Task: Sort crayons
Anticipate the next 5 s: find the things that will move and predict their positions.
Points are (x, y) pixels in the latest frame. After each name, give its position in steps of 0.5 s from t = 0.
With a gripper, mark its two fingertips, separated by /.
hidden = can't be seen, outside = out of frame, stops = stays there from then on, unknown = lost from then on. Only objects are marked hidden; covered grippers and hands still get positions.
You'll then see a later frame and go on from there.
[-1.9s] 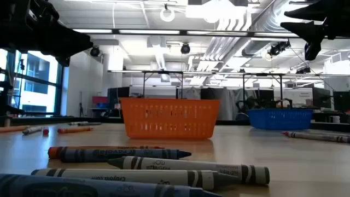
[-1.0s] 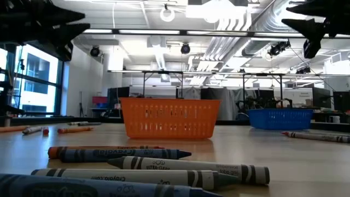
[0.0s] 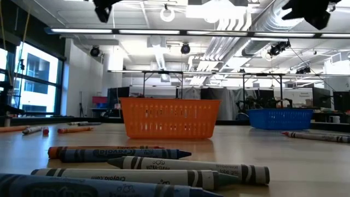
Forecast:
robot's right gripper: (284, 12)/(283, 20) (308, 45)/(312, 51) (319, 69)/(324, 72) (326, 99)/(331, 97) (313, 117)/(318, 115) (326, 134)/(330, 132) (325, 134)/(330, 131) (319, 134)/(324, 133) (321, 135)/(327, 133) (323, 138)/(329, 136) (330, 147)/(335, 144)

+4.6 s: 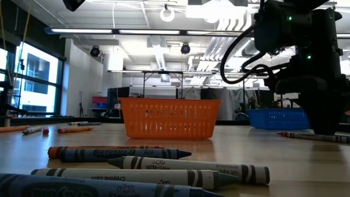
robot's right gripper: (327, 142)/(332, 140) (330, 147)/(335, 145) (336, 145)/(337, 144) (305, 106)/(305, 106) (215, 33)/(215, 34) (202, 8)/(202, 8) (194, 5)/(194, 5) outside outside outside outside

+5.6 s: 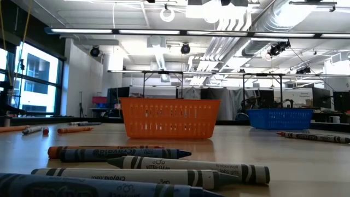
robot's left gripper: outside outside outside outside (96, 10)/(96, 10) outside outside outside (122, 22)/(123, 16) (130, 16)/(130, 12) (129, 17)/(130, 12)
robot's right gripper: outside outside outside outside (199, 6)/(200, 15) (198, 16)/(200, 24) (200, 21)/(202, 28) (209, 31)/(211, 39) (279, 94)/(286, 96) (300, 117)/(308, 119) (314, 135)/(323, 135)

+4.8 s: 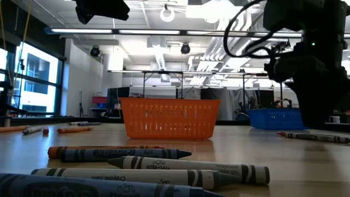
red crayon: (305, 135) (306, 135) (307, 135) (293, 109) (252, 46) (220, 1) hidden hidden hidden hidden hidden
robot's left gripper: (129, 17)/(130, 12) (129, 17)/(130, 12) (129, 17)/(130, 12) (129, 17)/(129, 12) (134, 12)/(135, 8) outside outside outside outside outside outside
robot's right gripper: (310, 129)/(319, 130) (317, 146)/(326, 144) (317, 144)/(318, 144) (300, 116)/(301, 116) (248, 49)/(248, 49) outside outside outside outside outside outside

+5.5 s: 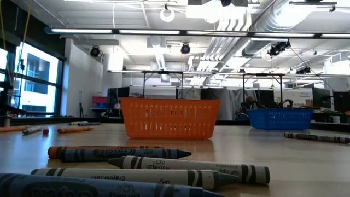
red crayon: hidden hidden (179, 2) (169, 44) (176, 75) hidden hidden hidden hidden hidden hidden
black crayon with grey wrapper: (319, 137) (319, 137) (319, 137) (319, 137) (319, 137) (319, 137) (319, 137) (319, 137) (319, 137) (313, 131) (278, 98)
robot's left gripper: outside outside outside (178, 47)/(178, 47) (180, 81)/(182, 79) (192, 39)/(195, 33) (181, 8)/(183, 2) (179, 15)/(180, 9) (177, 20)/(178, 15) stops
robot's right gripper: outside outside outside (213, 18)/(214, 30) (218, 28)/(219, 39) (258, 73)/(263, 78) (301, 116)/(310, 120) (319, 137)/(327, 139) (323, 149)/(330, 149) (324, 144)/(324, 144) (280, 97)/(280, 97)

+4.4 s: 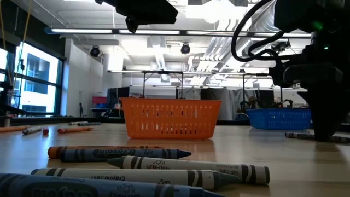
black crayon with grey wrapper: (320, 137) (285, 104) (264, 88) (269, 97) (272, 105) hidden hidden hidden hidden hidden hidden
robot's left gripper: (176, 21)/(178, 15) (176, 21)/(178, 16) (176, 23)/(177, 18) (175, 29)/(176, 26) (175, 36)/(177, 33) (175, 36)/(177, 33) (175, 36)/(177, 33) (175, 37)/(177, 34) (175, 36)/(177, 34) (174, 35)/(176, 32) (169, 42)/(170, 39)
robot's right gripper: (324, 145)/(325, 145) (293, 107)/(293, 107) (261, 89)/(261, 89) (270, 97)/(270, 97) (275, 109)/(275, 109) (271, 110)/(276, 109) (244, 74)/(249, 77) (315, 69)/(323, 75) outside outside outside

